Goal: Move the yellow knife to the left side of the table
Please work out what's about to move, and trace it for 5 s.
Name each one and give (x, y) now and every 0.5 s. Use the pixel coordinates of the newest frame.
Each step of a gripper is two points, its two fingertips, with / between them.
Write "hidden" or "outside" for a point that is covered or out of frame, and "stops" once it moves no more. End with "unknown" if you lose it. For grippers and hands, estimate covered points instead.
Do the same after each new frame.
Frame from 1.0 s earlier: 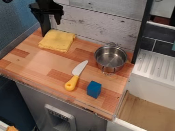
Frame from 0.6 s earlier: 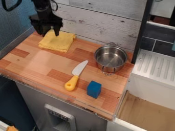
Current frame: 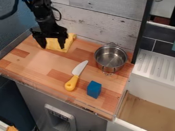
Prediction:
yellow-handled toy knife: (76, 76) (76, 76) (76, 76) (76, 76) (73, 75) (63, 63) (39, 49) (22, 48) (16, 54) stops
black robot gripper: (44, 48)/(62, 49) (55, 65)/(74, 68) (62, 78)/(80, 83) (64, 84)/(78, 89) (63, 85)/(74, 89) (53, 72)/(64, 76) (29, 57)/(40, 61) (12, 56)/(22, 60) (5, 61)/(16, 65) (6, 62)/(20, 65) (7, 54)/(23, 57)

